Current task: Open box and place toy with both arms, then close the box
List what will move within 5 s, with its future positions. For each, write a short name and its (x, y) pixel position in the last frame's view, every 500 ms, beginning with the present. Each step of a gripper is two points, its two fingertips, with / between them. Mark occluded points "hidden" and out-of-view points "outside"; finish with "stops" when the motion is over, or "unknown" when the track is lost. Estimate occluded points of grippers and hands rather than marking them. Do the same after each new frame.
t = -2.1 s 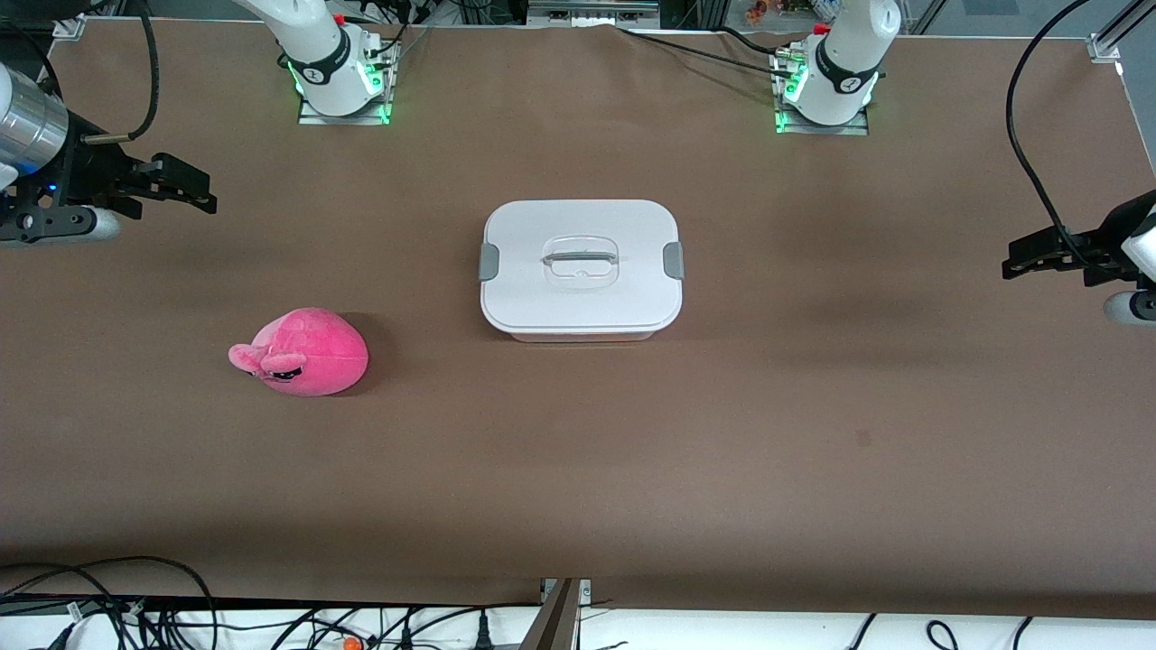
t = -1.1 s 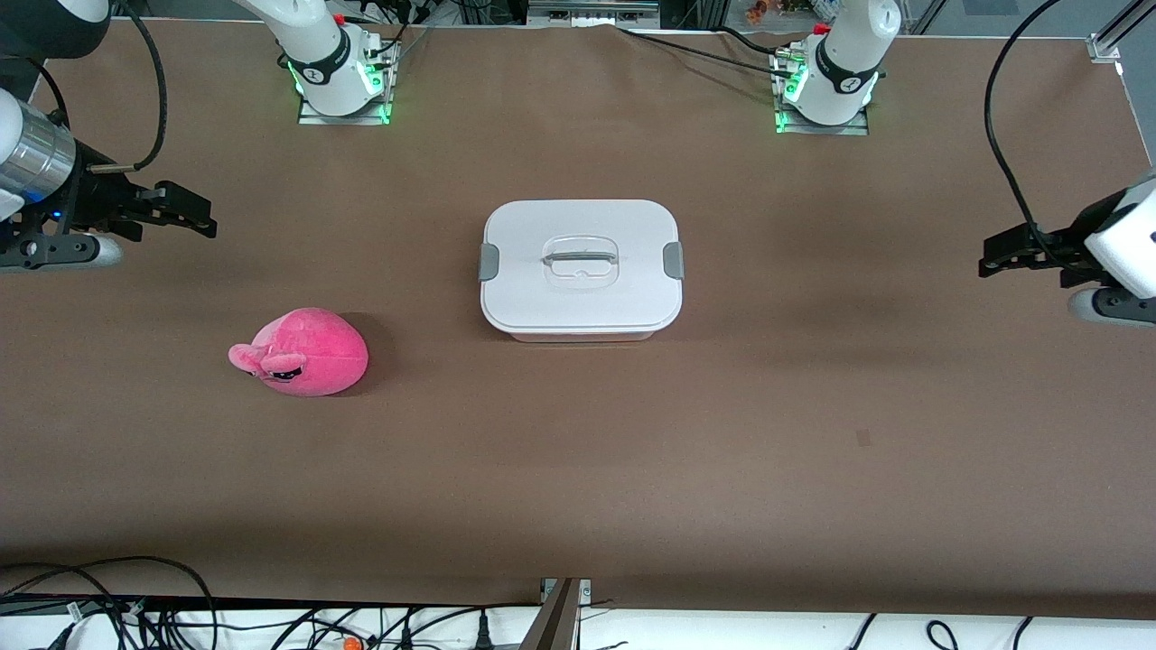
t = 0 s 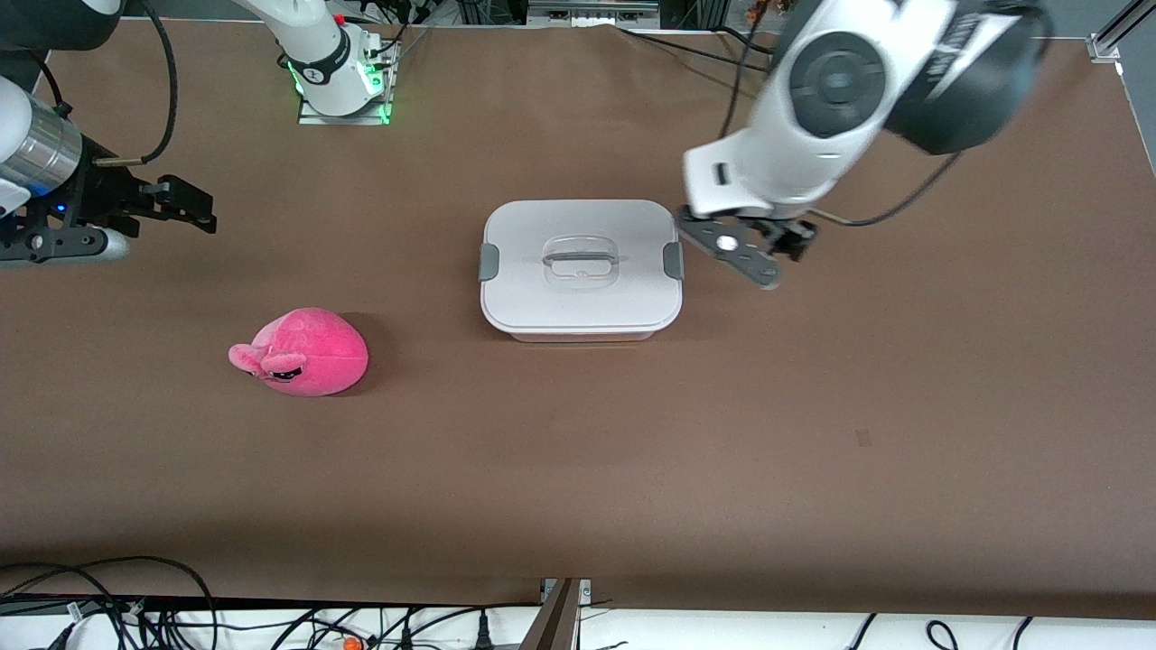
pink plush toy: (303, 352) (303, 352) (303, 352) (303, 352) (305, 352) (306, 350) (319, 337) (346, 313) (377, 290) (435, 274) (492, 258)
white box lid with handle: (582, 265) (582, 265) (582, 265) (582, 265) (582, 265) (582, 266) (602, 263) (644, 256) (697, 252) (813, 271) (928, 290)
robot's left gripper: (717, 210)/(773, 248) (608, 217)/(642, 263) (593, 244)/(608, 293) (590, 244)/(601, 291) (584, 245)/(590, 277) (586, 257)/(587, 264) (586, 255)/(586, 259) (599, 242)/(600, 245) (711, 235)/(712, 239) (911, 283)/(913, 288) (1023, 298)/(1025, 302)
robot's right gripper: (140, 230)/(210, 227) (176, 273)/(241, 270) (217, 311)/(275, 310) (248, 334)/(301, 335) (265, 339)/(313, 341) (285, 345)/(297, 345) (281, 328)/(287, 328) (300, 314)/(306, 313) (353, 278)/(358, 275) (453, 226)/(457, 222) (544, 218)/(546, 214)

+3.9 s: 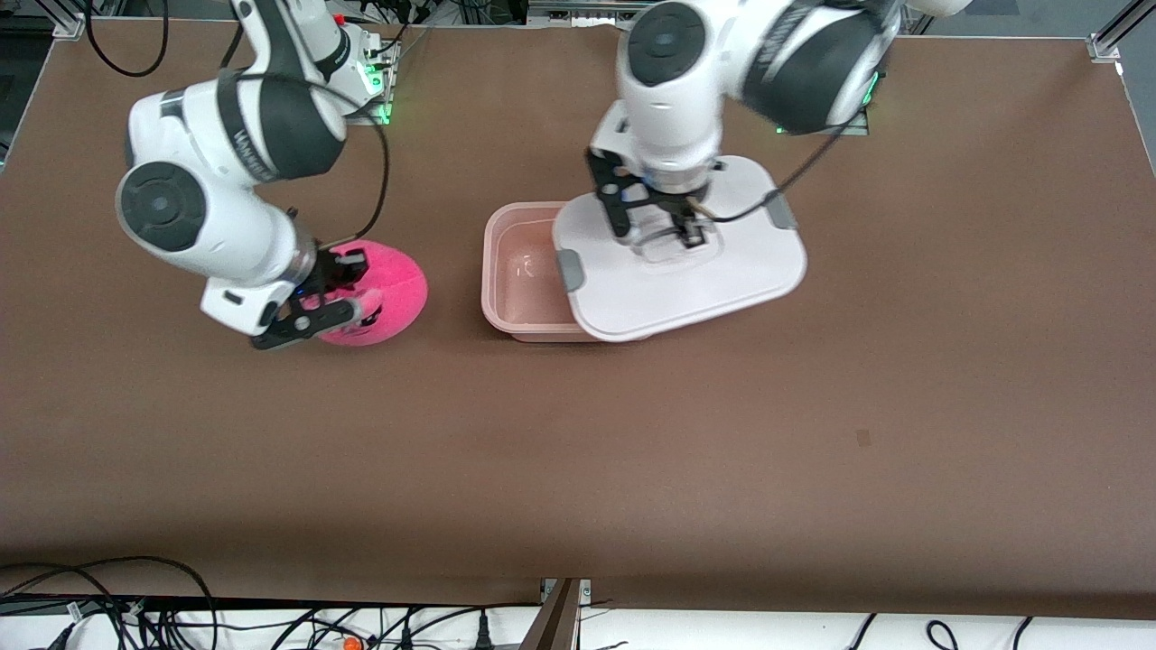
pink plush toy: (368, 292) (426, 276) (483, 260) (540, 244) (544, 265) (546, 280) (561, 282) (573, 283) stops
white box lid with handle: (679, 249) (795, 268) (911, 287) (1026, 306) (1024, 309) (1021, 311) (1021, 311) (1021, 311) (996, 311) (886, 304) (721, 287)
robot's left gripper: (685, 230)/(687, 234) (883, 278)/(885, 283) (1012, 297)/(1013, 302) (1056, 296)/(1057, 301) (1043, 301)/(1044, 306) (1043, 301)/(1044, 306) (1043, 301)/(1044, 306) (1042, 301)/(1044, 306) (1033, 302)/(1034, 307) (908, 301)/(908, 306) (735, 277)/(735, 282)
robot's right gripper: (343, 287)/(348, 285) (435, 232)/(440, 228) (535, 218)/(536, 213) (549, 235)/(551, 231) (550, 266)/(551, 262) (549, 278)/(550, 274) (562, 286)/(568, 268) (594, 287)/(617, 250) (543, 306)/(587, 270) (361, 296)/(428, 268) (242, 251)/(309, 235)

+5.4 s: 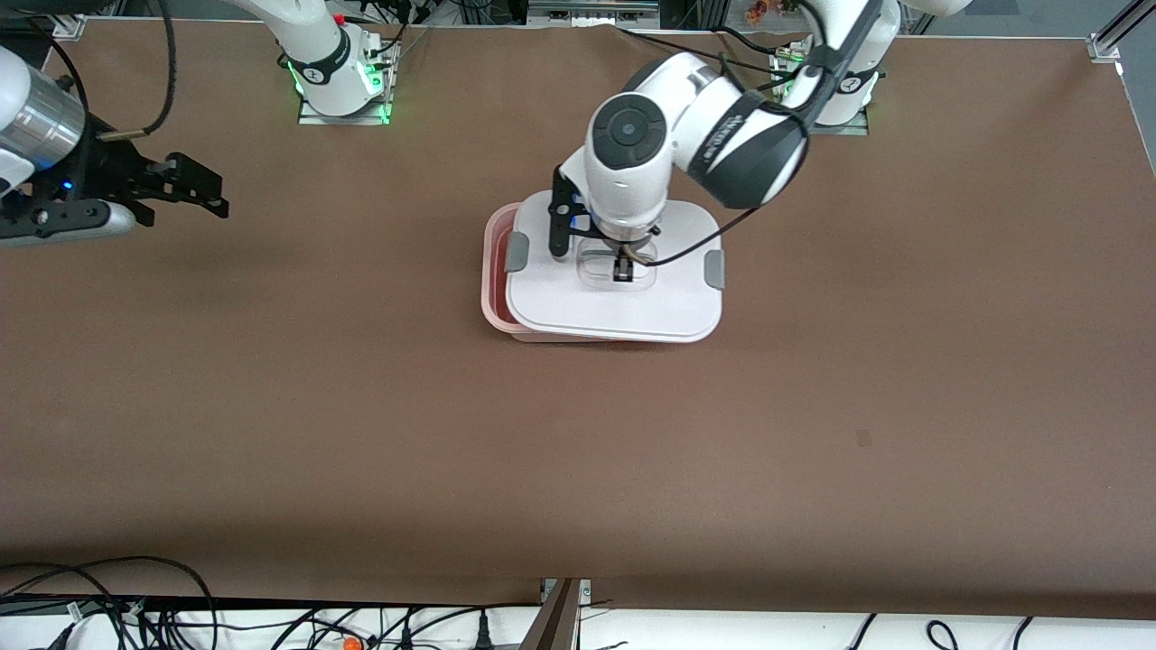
white box lid with handle: (614, 267) (590, 264) stops
robot's left gripper: (624, 255)/(624, 259) (597, 251)/(597, 255) (592, 251)/(592, 255) (589, 257)/(589, 261) (585, 254)/(586, 258) (586, 255)/(586, 259) (587, 254)/(587, 261) (599, 253)/(605, 295) (693, 307)/(720, 361) (825, 350)/(874, 401) (969, 334)/(1046, 371)
robot's right gripper: (155, 219)/(223, 212) (143, 199)/(212, 193) (134, 202)/(206, 196) (127, 212)/(201, 206) stops

